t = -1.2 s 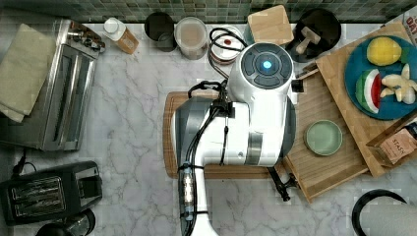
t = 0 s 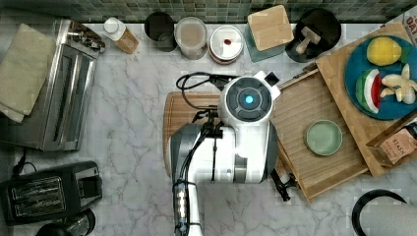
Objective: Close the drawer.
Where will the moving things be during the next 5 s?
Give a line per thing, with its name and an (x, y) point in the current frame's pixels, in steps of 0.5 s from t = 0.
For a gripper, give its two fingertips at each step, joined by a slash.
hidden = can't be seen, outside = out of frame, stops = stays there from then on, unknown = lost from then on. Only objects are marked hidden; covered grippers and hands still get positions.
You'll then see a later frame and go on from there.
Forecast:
wooden drawer with black handle: (313, 134) (313, 134) (313, 134) (313, 134) (314, 133) (317, 132) (328, 126) (343, 118) (363, 108) (369, 105) (370, 104)
small green bowl: (324, 138) (324, 138) (324, 138) (324, 138) (325, 137) (328, 135) (339, 130) (349, 125) hidden hidden hidden
gripper: (236, 115)/(230, 114) (229, 122)/(224, 123) (227, 121)/(222, 124) (232, 141)/(228, 144) (255, 151)/(250, 153) (265, 149)/(260, 151) (271, 144)/(266, 147) (292, 135)/(288, 137) (320, 123)/(315, 125) stops

